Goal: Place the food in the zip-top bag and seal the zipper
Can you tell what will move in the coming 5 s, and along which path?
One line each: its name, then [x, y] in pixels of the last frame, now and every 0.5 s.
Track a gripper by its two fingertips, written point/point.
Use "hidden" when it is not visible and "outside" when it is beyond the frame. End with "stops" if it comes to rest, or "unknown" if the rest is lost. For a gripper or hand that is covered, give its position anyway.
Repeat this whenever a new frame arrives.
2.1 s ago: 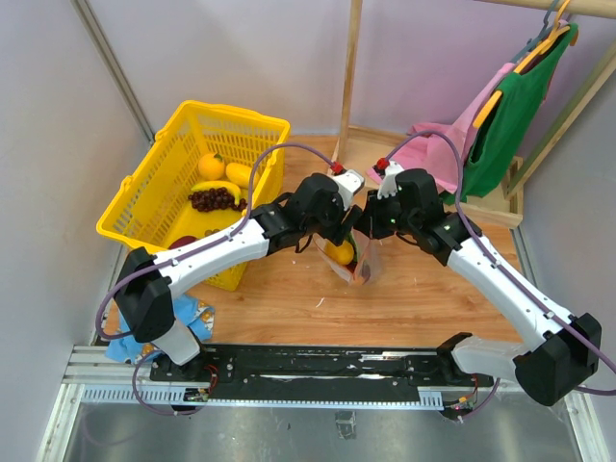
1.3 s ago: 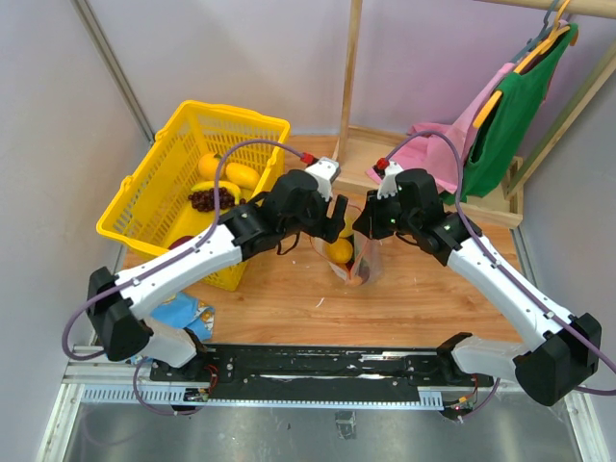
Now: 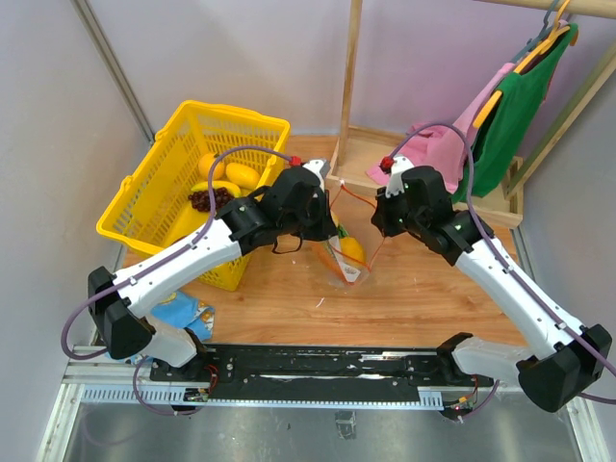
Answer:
clear zip-top bag: [347, 243] [357, 243] [361, 245] [363, 248] [358, 247] stops
bunch of purple grapes: [215, 200] [215, 200] [215, 200] [215, 200] hidden [215, 200] [215, 200] [215, 201] [215, 204] [211, 203] [209, 186]
yellow peach: [332, 221] [337, 227] [338, 229] [339, 234] [338, 232] stops
robot's left gripper: [337, 231]/[337, 231] [335, 241]/[335, 241] [327, 244]/[336, 246] [288, 216]/[316, 217] [216, 193]/[250, 181] [191, 213]/[220, 195] [197, 224]/[223, 207] [203, 209]/[223, 190] [210, 205]/[219, 197] [208, 195]/[208, 195] [205, 176]/[205, 176]
robot's right gripper: [373, 219]/[373, 219] [381, 220]/[381, 220] [369, 222]/[369, 222] [365, 223]/[365, 223] [364, 223]/[364, 223] [363, 223]/[363, 223] [362, 224]/[362, 224] stops

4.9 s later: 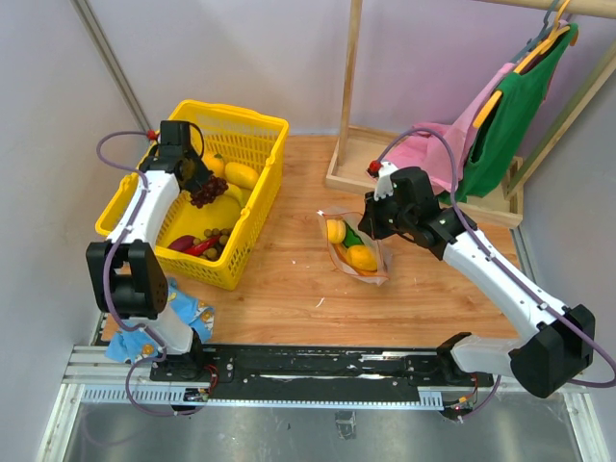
bunch of purple grapes: [208, 191] [221, 162] [261, 170] [315, 208] [342, 234] [348, 245] [337, 257] [341, 264] [339, 267] [338, 265] [340, 255]
robot's left gripper: [206, 180]/[206, 180] [215, 145]/[215, 145] [259, 148]/[259, 148] [318, 186]/[318, 186] [347, 215]/[347, 215] [350, 229]/[350, 229] [346, 223]/[354, 228] [327, 224]/[342, 229] [307, 260]/[323, 262] [314, 274]/[323, 274] [330, 250]/[330, 250]

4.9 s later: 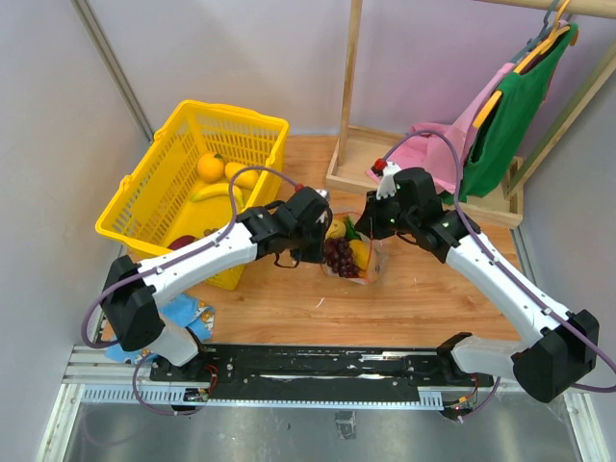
clear zip-top bag: [354, 248] [342, 249] [348, 249] [354, 249] [356, 249] [365, 248] stops
bunch of purple grapes: [340, 257] [342, 245] [349, 245] [356, 244] [357, 244] [361, 248] [364, 248] stops
yellow peach: [335, 230] hidden hidden hidden [344, 226] [347, 230] [342, 232] stops
robot's left gripper: [324, 260]/[324, 260] [329, 241]/[329, 241] [332, 239]/[332, 239] [326, 253]/[326, 253] [324, 251]/[324, 251] [314, 231]/[331, 233] [255, 185]/[287, 181] [198, 175]/[226, 156] [212, 195]/[232, 178] [222, 201]/[238, 187] [229, 202]/[237, 196]
robot's right gripper: [356, 226]/[356, 226] [373, 228]/[373, 228] [378, 220]/[378, 220] [381, 224]/[381, 224] [384, 223]/[384, 223] [380, 222]/[380, 222] stops

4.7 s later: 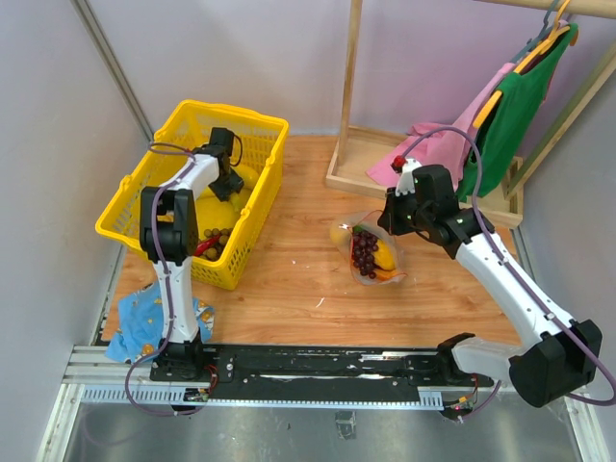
bunch of purple grapes: [364, 252] [364, 252] [363, 253] [361, 253] [356, 253] hidden [347, 255] [346, 254] [345, 253] stops
yellow banana: [218, 193] [218, 182] [225, 173] [261, 174] [318, 205] [351, 239] [358, 246] [354, 241] [352, 241] stops
robot's left gripper: [228, 199]/[236, 193] [228, 201]/[236, 195] [225, 176]/[234, 171] [253, 176]/[263, 172] [316, 222]/[326, 224] [347, 261]/[355, 264] [352, 257]/[361, 260] [349, 241]/[359, 243] [348, 234]/[365, 236] [341, 233]/[361, 236] [309, 254]/[327, 254]
robot's right gripper: [379, 222]/[379, 222] [377, 222]/[377, 222] [375, 225]/[375, 225] [373, 227]/[373, 227] [371, 223]/[371, 223] [368, 217]/[368, 217] [365, 217]/[365, 217] [363, 221]/[363, 221] stops

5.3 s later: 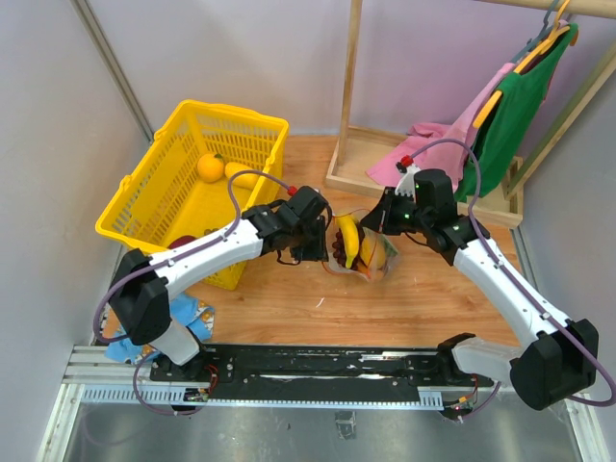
bunch of purple grapes: [343, 249] [347, 234] [347, 238] [351, 241] [353, 242] [359, 246] [361, 249] [364, 250] stops
yellow banana: [348, 239] [358, 223] [360, 230] [365, 232] stops
robot's left gripper: [319, 258]/[327, 258] [338, 238]/[338, 238] [339, 234]/[339, 234] [331, 246]/[331, 246] [327, 245]/[332, 245] [302, 216]/[325, 215] [232, 176]/[261, 165] [210, 178]/[237, 160] [199, 197]/[228, 179] [193, 243]/[216, 218] [198, 256]/[206, 239]
robot's right gripper: [361, 222]/[361, 222] [375, 218]/[375, 218] [388, 225]/[388, 225] [389, 224]/[389, 224] [393, 225]/[393, 225] [392, 225]/[392, 225] [392, 225]/[392, 225] [390, 223]/[390, 223] [388, 223]/[388, 223] stops

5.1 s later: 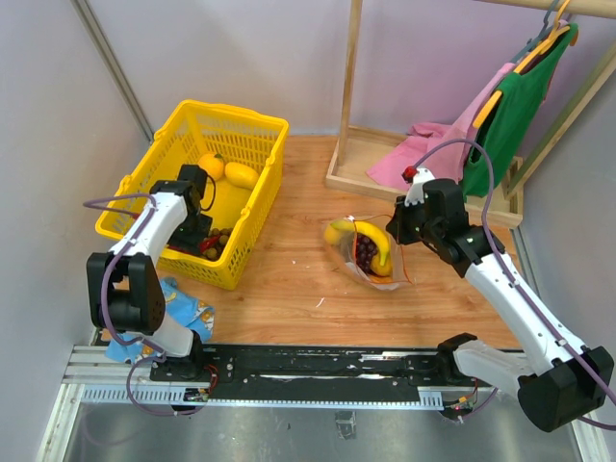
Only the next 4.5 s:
clear zip-top bag: [365, 251] [365, 252] [365, 252] [365, 252] [365, 251] [373, 245] [384, 240] [383, 239] [378, 239] [375, 239]
bunch of purple grapes: [366, 253] [366, 253] [366, 253] [366, 253] [366, 253] [370, 247] [376, 233] [372, 233] [364, 238] [360, 238]
yellow banana: [368, 235] [368, 235] [368, 235] [368, 235] [369, 234] [378, 230] [387, 226] [384, 226] [377, 226] [373, 229]
red chili pepper: [201, 247] [197, 241] hidden [203, 169] [255, 164] [316, 182] [342, 213] [346, 225] [345, 232] [353, 218]
yellow peach: [333, 235] [333, 235] [333, 235] [333, 235] [333, 235] [345, 230] hidden hidden hidden hidden
purple sweet potato: [182, 244] [199, 202] [210, 202] [221, 208] [223, 209] hidden hidden hidden [222, 209] [222, 209]
robot's left gripper: [196, 254]/[203, 238] [199, 249]/[200, 247] [197, 224]/[198, 222] [202, 192]/[203, 191] [256, 177]/[258, 175] [308, 199]/[310, 199] [333, 235]/[334, 235] [330, 244]/[332, 244] [332, 246]/[334, 246] [344, 233]/[346, 232]
robot's right gripper: [387, 227]/[387, 227] [387, 228]/[387, 228] [387, 228]/[387, 228] [387, 228]/[387, 228] [384, 228]/[384, 228] [388, 219]/[388, 219] [396, 207]/[396, 207] [387, 208]/[387, 208] [385, 212]/[385, 212] [378, 216]/[378, 216]

